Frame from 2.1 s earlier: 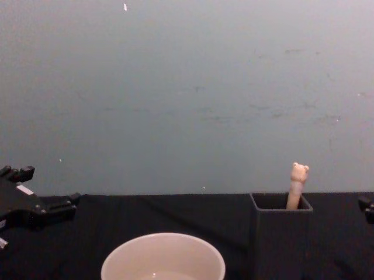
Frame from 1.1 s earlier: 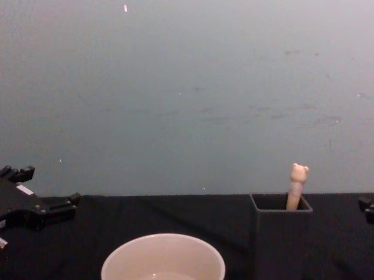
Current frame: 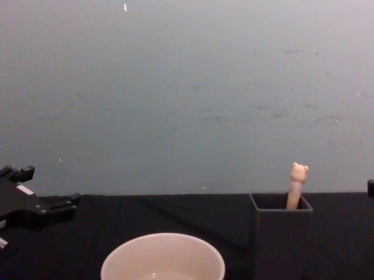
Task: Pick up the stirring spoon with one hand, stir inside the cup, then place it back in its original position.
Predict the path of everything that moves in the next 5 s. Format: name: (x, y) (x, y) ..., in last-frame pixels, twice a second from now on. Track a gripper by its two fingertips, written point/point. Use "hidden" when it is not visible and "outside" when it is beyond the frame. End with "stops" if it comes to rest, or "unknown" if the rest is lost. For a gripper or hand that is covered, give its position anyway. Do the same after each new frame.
spoon with bear-shaped handle: (289, 225) (289, 225) (289, 225) (289, 225) (289, 225) (289, 225) (289, 225) (290, 225) (293, 224) (293, 220) (293, 202)
robot's right gripper: (373, 187)/outside (338, 192)/(373, 167) (297, 187)/(332, 168) (281, 186)/(317, 172) (278, 186)/(314, 174) (278, 186)/(314, 174) (279, 185)/(313, 174) (287, 182)/(305, 176) (294, 181)/(302, 178) (294, 181)/(302, 178) (292, 166)/(300, 164)

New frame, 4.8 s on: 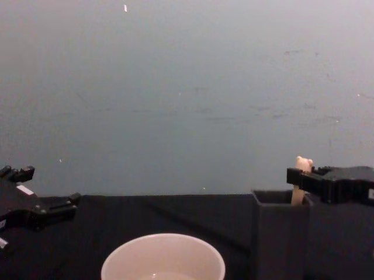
spoon with bear-shaped handle: (293, 218) (293, 179) (293, 127) (256, 116) (218, 138) (202, 194) (183, 231) (160, 245) (153, 238) (174, 230) (186, 231)
robot's right gripper: (293, 175)/(301, 173) (296, 137)/(304, 136) (302, 76)/(310, 76) (273, 53)/(281, 55) (222, 82)/(230, 83) (201, 141)/(209, 138) (181, 180)/(189, 176) (148, 202)/(157, 196) (140, 190)/(150, 185) (168, 181)/(177, 177) (187, 189)/(195, 183)

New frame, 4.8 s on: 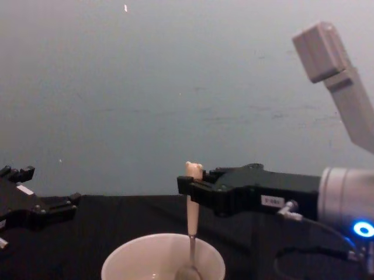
spoon with bear-shaped handle: (192, 230) (178, 232) (165, 233) (151, 235) (172, 237) (193, 240) (184, 237) (169, 234) (162, 230) (188, 231) (179, 246)
robot's right gripper: (183, 183)/(192, 178) (177, 204)/(185, 198) (144, 202)/(154, 196) (145, 188)/(154, 184) (169, 178)/(178, 174) (190, 187)/(198, 183) (163, 205)/(172, 200) (133, 201)/(143, 196) (151, 182)/(161, 179) (182, 180)/(191, 176) (177, 200)/(186, 195)

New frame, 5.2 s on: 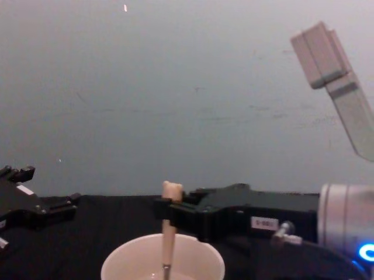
spoon with bear-shaped handle: (167, 254) (142, 242) (160, 228) (184, 228) (175, 228) (166, 228) (175, 218) (200, 198) (236, 156) (262, 145) (280, 154)
robot's right gripper: (161, 206)/(170, 201) (127, 197)/(137, 192) (148, 178)/(157, 175) (179, 183)/(188, 179) (158, 208)/(168, 202) (148, 183)/(158, 179) (163, 171)/(172, 168) (196, 145)/(205, 144) (238, 103)/(247, 105) (291, 73)/(298, 77) (315, 84)/(322, 87)

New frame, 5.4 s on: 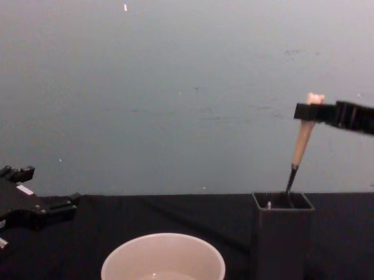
spoon with bear-shaped handle: (295, 162) (287, 187) (285, 206) (286, 211) (287, 214) (287, 218) (288, 223) (288, 226) stops
robot's right gripper: (301, 112)/(309, 114) (289, 141)/(297, 142) (288, 160)/(296, 161) (292, 171)/(300, 171) (293, 175)/(301, 176) (293, 176)/(301, 176) (289, 175)/(302, 176) (279, 174)/(310, 177) (279, 155)/(316, 157) (328, 122)/outside (333, 208)/outside

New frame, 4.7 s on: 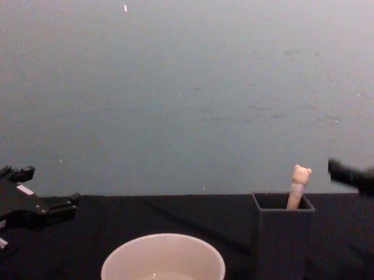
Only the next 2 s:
robot's right gripper: (334, 165)/outside (333, 213)/outside stops

